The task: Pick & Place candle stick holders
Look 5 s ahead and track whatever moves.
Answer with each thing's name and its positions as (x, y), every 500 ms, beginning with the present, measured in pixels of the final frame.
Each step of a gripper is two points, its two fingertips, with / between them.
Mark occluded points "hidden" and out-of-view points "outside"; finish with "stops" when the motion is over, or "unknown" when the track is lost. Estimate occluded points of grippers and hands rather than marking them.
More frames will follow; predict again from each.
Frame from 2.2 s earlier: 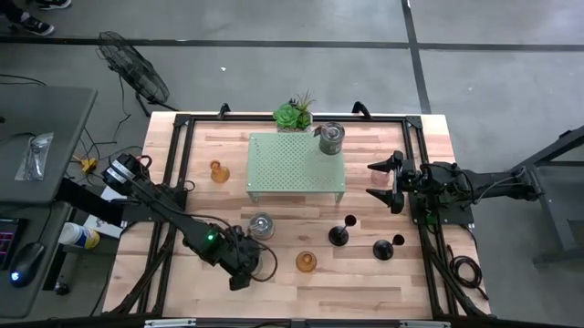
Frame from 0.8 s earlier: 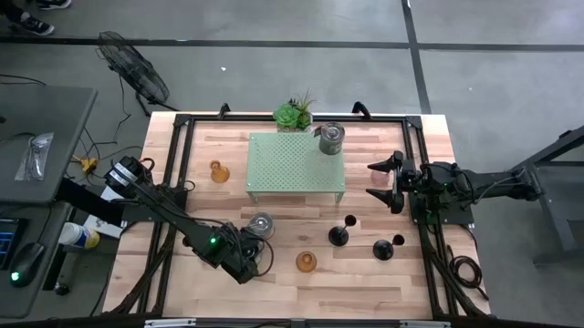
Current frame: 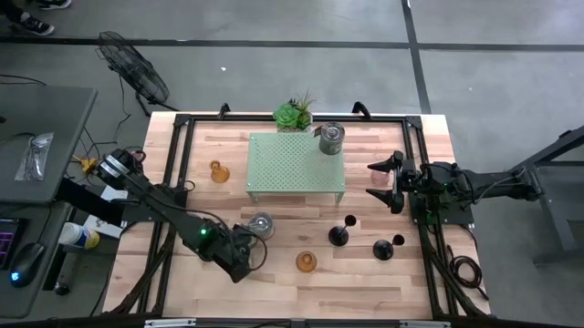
clear glass candle holder: (245, 257) (254, 244) (265, 229) (285, 200) (306, 176) (319, 166) (326, 165) stops
robot's left gripper: (235, 246)/(246, 265) (237, 243)/(247, 262) (253, 207)/(264, 228) (280, 180)/(288, 202) (301, 157)/(305, 179) (314, 152)/(321, 173) (322, 157)/(333, 176) (319, 155)/(331, 173) (321, 154)/(333, 172) (321, 151)/(333, 171) (321, 148)/(332, 170)

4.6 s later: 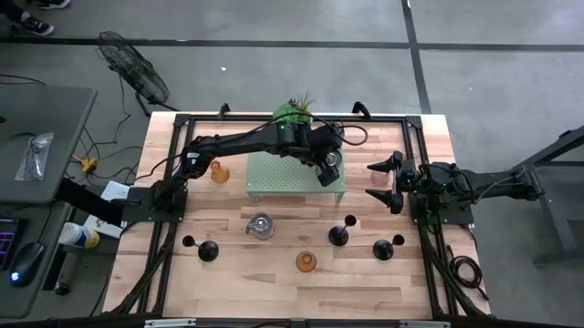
robot's left gripper: (321, 151)/(333, 171) (317, 147)/(327, 170) (281, 151)/(291, 174) (269, 174)/(287, 192) (243, 187)/(262, 205) (243, 202)/(259, 221) (244, 206)/(260, 224) (246, 213)/(259, 227) (245, 214)/(256, 226) (241, 218)/(252, 229) (243, 220)/(251, 230)

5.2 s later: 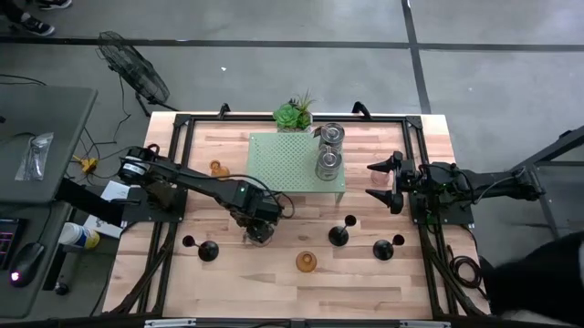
clear glass candle holder: (259, 232) (257, 232) (257, 232) (257, 232) (257, 233) (254, 234) (258, 232) (263, 228) (268, 221) (275, 197) (282, 174)
robot's left gripper: (243, 222)/(250, 230) (244, 224)/(248, 228) (244, 224)/(247, 228) (245, 224)/(247, 226) (247, 224)/(247, 224) (247, 226)/(247, 226) (247, 225)/(247, 225) (253, 222)/(253, 222) (259, 207)/(259, 207) (264, 183)/(264, 183) (269, 160)/(269, 160)

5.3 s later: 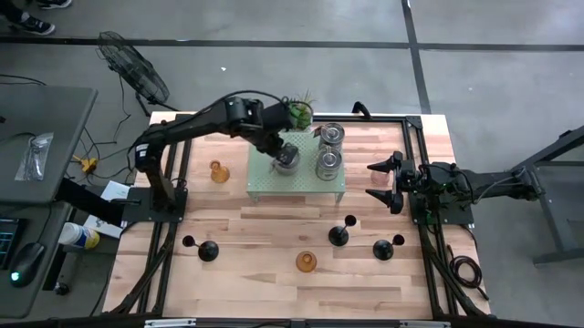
clear glass candle holder: (287, 159) (301, 154) (308, 152) stops
robot's left gripper: (277, 149)/(277, 149) (292, 141)/(292, 141) (300, 138)/(300, 138) (301, 138)/(301, 138) (301, 139)/(301, 139) (298, 140)/(301, 142) (285, 132)/(295, 142) (275, 147)/(281, 159) (241, 161)/(249, 172) (217, 169)/(228, 180) (206, 167)/(225, 177)

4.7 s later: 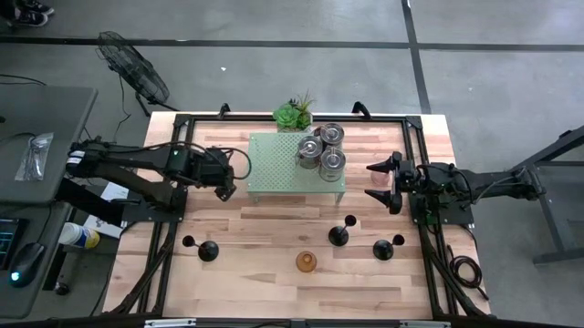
robot's left gripper: (211, 168)/(227, 181) (206, 168)/(225, 177) (211, 168)/(228, 179) (212, 169)/(228, 179) (209, 167)/(224, 178) (210, 164)/(226, 174) (212, 165)/(229, 176) (211, 162)/(229, 170) (217, 165)/(227, 170) stops

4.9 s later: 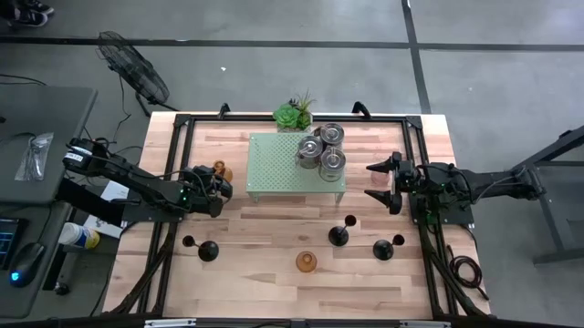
amber glass candlestick holder: (223, 172) (223, 172) (224, 170) (225, 166) (226, 163) (228, 154) (239, 155) (260, 157) (277, 150) (282, 144) (284, 141)
robot's left gripper: (219, 167)/(224, 169) (220, 167)/(224, 169) (220, 166)/(225, 168) (223, 165)/(227, 167) (224, 159)/(229, 161) (226, 148)/(231, 151) (237, 148)/(241, 152) (259, 150)/(263, 155) (277, 142)/(281, 147) (283, 135)/(287, 140) (284, 131)/(288, 135)

